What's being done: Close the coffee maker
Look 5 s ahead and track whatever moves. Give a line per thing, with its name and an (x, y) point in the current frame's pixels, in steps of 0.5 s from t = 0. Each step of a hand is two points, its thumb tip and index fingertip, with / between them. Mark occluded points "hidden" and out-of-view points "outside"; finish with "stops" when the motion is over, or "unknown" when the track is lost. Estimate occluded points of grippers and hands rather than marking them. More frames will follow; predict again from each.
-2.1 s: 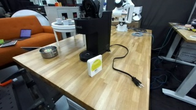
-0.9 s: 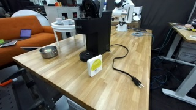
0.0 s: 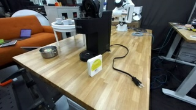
human hand on the left: outside outside outside outside outside outside (55, 10)/(54, 12) (33, 12)/(31, 14) (2, 16)/(0, 18) outside outside
human hand on the right: outside outside outside outside outside outside (73, 18)/(73, 20) (45, 25)/(46, 27) (9, 33)/(11, 36) outside outside

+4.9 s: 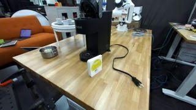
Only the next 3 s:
black coffee maker lid with gray handle: (91, 8) (90, 10) (89, 13) (88, 15) stops

